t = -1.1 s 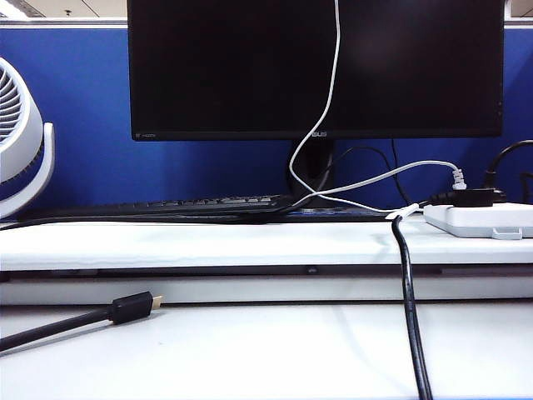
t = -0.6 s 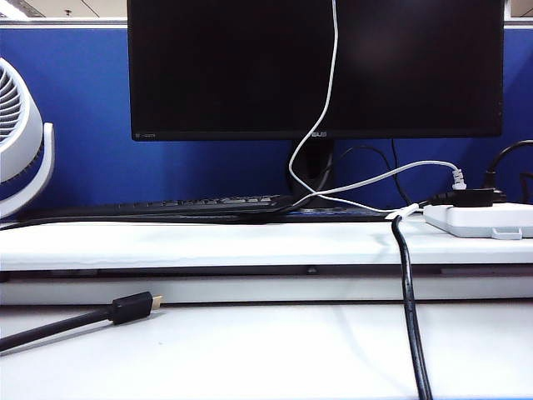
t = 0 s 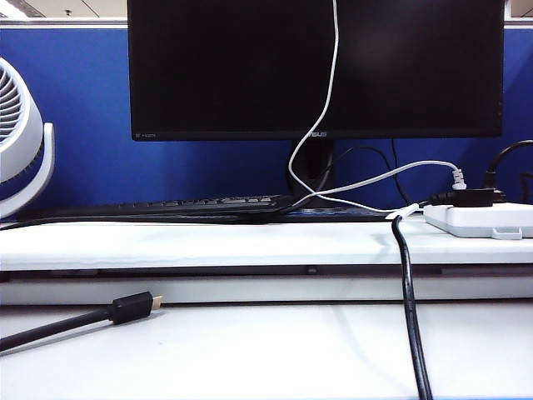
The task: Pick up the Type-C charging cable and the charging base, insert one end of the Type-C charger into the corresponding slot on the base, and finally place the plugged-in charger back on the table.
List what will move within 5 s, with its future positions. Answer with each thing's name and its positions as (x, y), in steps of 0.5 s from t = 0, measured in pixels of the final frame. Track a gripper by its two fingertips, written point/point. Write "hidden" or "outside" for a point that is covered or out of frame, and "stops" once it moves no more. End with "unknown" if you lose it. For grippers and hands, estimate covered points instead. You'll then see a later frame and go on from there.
white charger block: hidden hidden hidden hidden hidden hidden (209, 100) (233, 202) (234, 216) stops
white charging cable: (310, 135) (308, 135) (308, 135) (315, 136) (332, 136) (349, 137) (365, 141) (369, 176) (371, 188) stops
robot's left gripper: outside outside outside outside outside outside (217, 112)/(224, 110) (239, 224)/(246, 226) (225, 227)/(240, 233) (203, 153)/(214, 156) outside

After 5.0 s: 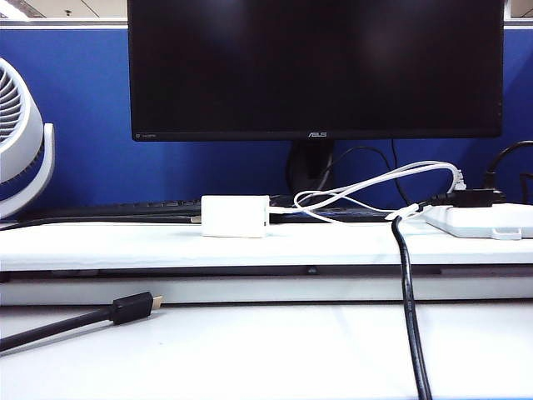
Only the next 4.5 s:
robot's left gripper: outside outside outside (3, 93)/(5, 93) (1, 197)/(2, 197) outside outside outside outside outside
robot's right gripper: outside outside outside (478, 141)/(479, 141) (495, 237)/(496, 237) (495, 246)/(496, 246) (497, 249)/(498, 249) (518, 187)/(519, 187) outside outside

